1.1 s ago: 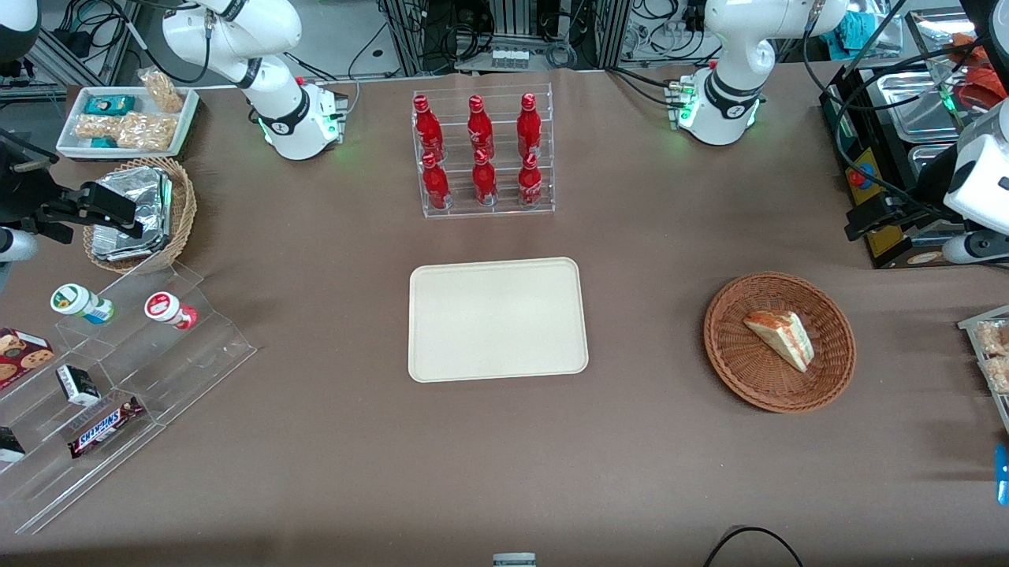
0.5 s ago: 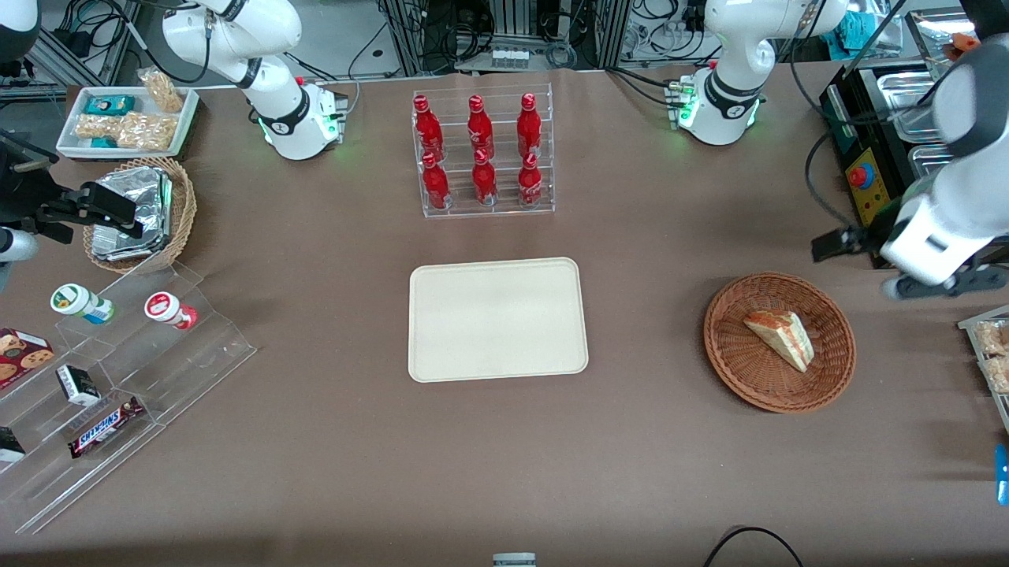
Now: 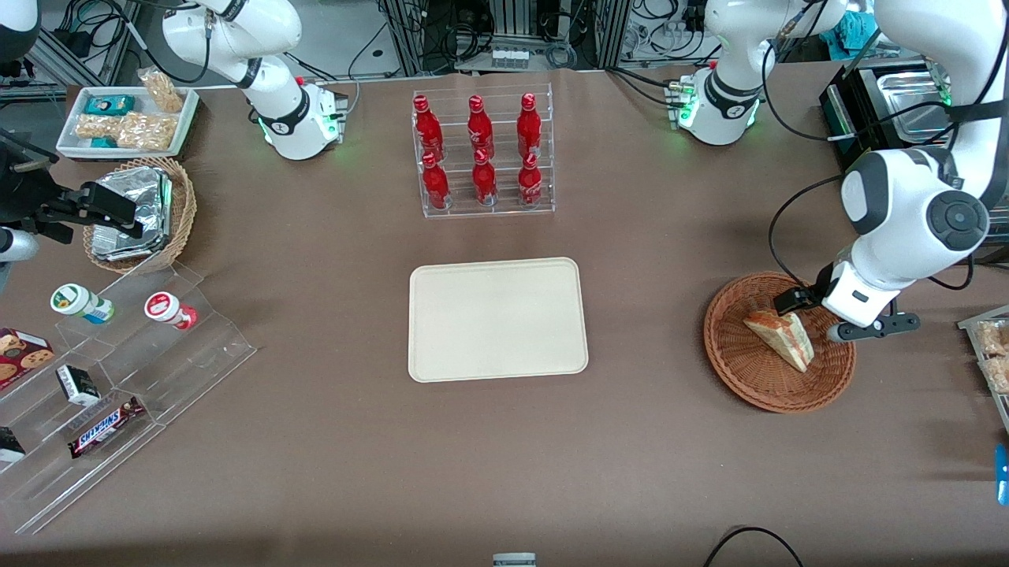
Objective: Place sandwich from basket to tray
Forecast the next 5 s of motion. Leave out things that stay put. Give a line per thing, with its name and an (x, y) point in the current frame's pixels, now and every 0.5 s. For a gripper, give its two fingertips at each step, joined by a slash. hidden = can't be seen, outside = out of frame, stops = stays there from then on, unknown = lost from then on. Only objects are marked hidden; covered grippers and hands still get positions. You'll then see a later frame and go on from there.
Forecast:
triangular sandwich: (782, 337) (782, 337) (779, 338) (769, 336) (721, 324) (624, 322) (527, 323) (491, 322) (481, 318) stops
gripper: (781, 311)/(826, 304) (785, 327)/(812, 299) (777, 347)/(794, 314) (770, 333)/(778, 321) (739, 304)/(747, 302) (609, 308)/(616, 307) (516, 307)/(523, 306) (485, 308)/(492, 306) (456, 304)/(486, 298) (517, 297)/(562, 283) (609, 288)/(657, 280)

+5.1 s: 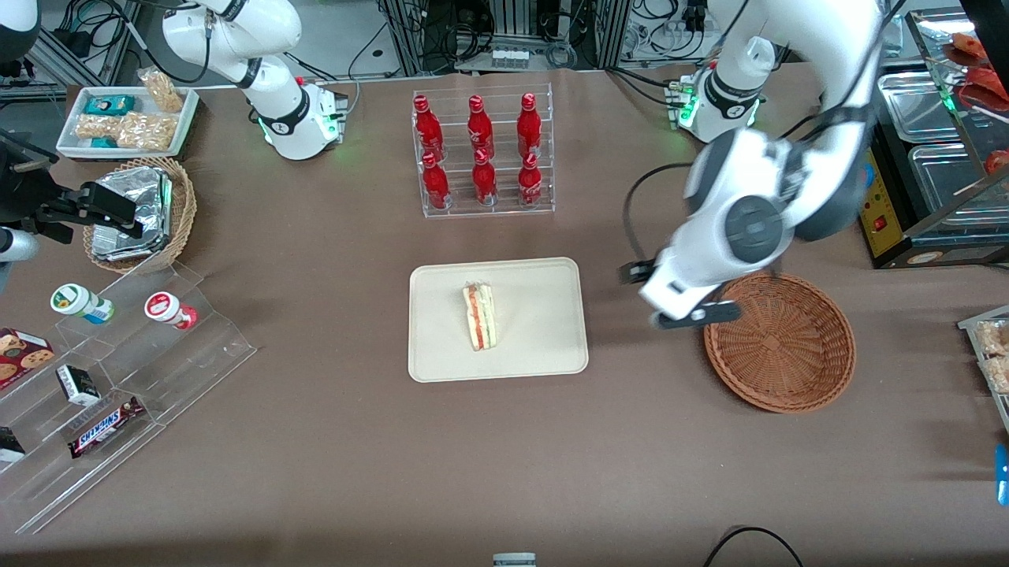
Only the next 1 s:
gripper: (629, 280)/(678, 273) (728, 235)/(786, 230) (788, 209)/(850, 205)

